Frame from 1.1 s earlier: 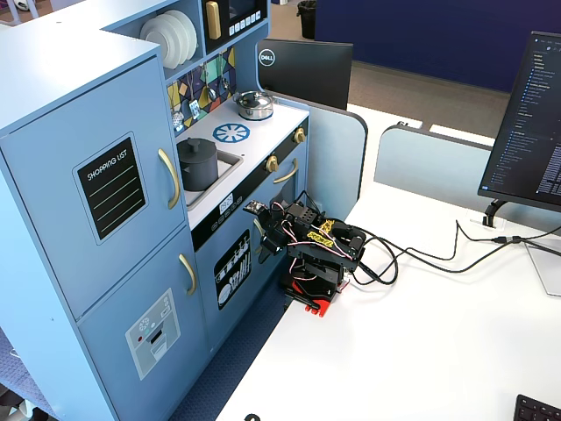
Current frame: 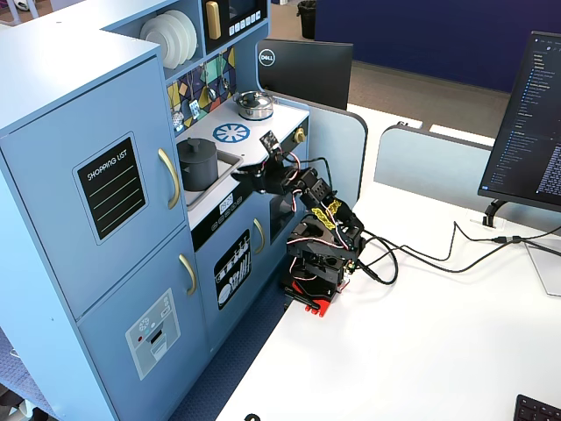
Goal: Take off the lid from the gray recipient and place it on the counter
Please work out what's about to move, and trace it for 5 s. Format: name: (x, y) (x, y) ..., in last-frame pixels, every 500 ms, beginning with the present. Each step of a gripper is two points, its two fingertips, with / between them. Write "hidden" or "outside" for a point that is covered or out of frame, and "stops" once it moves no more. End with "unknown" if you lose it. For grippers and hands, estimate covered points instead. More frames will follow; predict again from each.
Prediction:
gray round lid: (195, 150) (195, 150) (195, 150) (197, 152) (195, 150) (200, 126) (235, 128) (250, 131) (248, 138) (247, 141) (247, 142)
black robot gripper: (235, 170)/(231, 175) (218, 146)/(209, 153) (209, 143)/(196, 152) (192, 143)/(188, 154) (188, 144)/(187, 149) (195, 118)/(193, 123) (229, 120)/(231, 122) (245, 125)/(249, 125) (244, 132)/(248, 131) (239, 136)/(248, 134) (230, 132)/(250, 130)

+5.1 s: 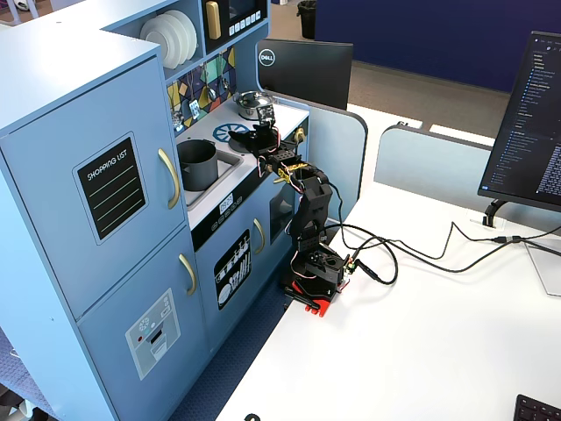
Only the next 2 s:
black robot gripper: (228, 132)/(251, 130) (236, 153)/(247, 155) (238, 219)/(241, 222) (246, 253)/(248, 256) (261, 258)/(263, 261)

